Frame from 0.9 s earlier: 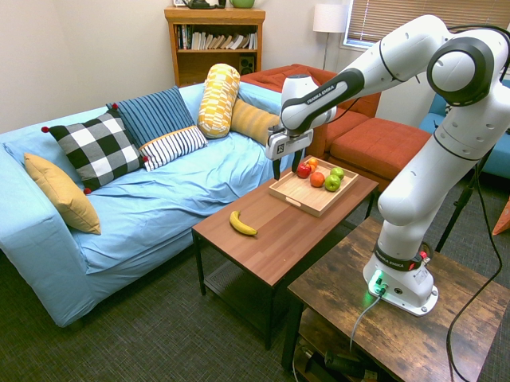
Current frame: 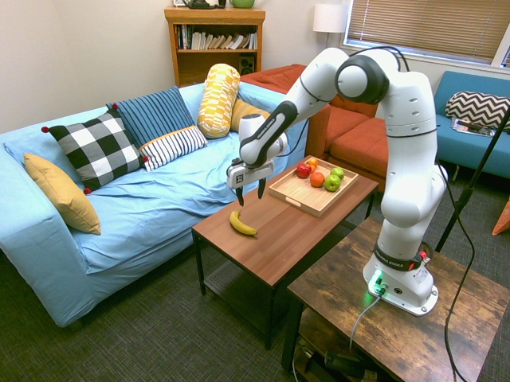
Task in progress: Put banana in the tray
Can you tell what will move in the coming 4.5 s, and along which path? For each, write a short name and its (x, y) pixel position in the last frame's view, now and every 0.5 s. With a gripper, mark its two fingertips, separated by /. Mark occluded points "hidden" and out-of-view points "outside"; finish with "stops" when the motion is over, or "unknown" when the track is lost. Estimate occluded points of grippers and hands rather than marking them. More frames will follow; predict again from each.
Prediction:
yellow banana: (241, 225) (241, 225) (241, 225) (241, 225) (246, 222) (277, 199) (307, 175) (307, 186) (302, 195) (302, 196)
robot gripper: (242, 206)/(260, 199) (232, 226)/(249, 217) (229, 232)/(248, 224) (232, 229)/(244, 223) (237, 223)/(245, 219) (268, 198)/(275, 195) (298, 174)/(305, 170) (299, 185)/(306, 181) (294, 193)/(301, 190) (293, 194)/(302, 191)

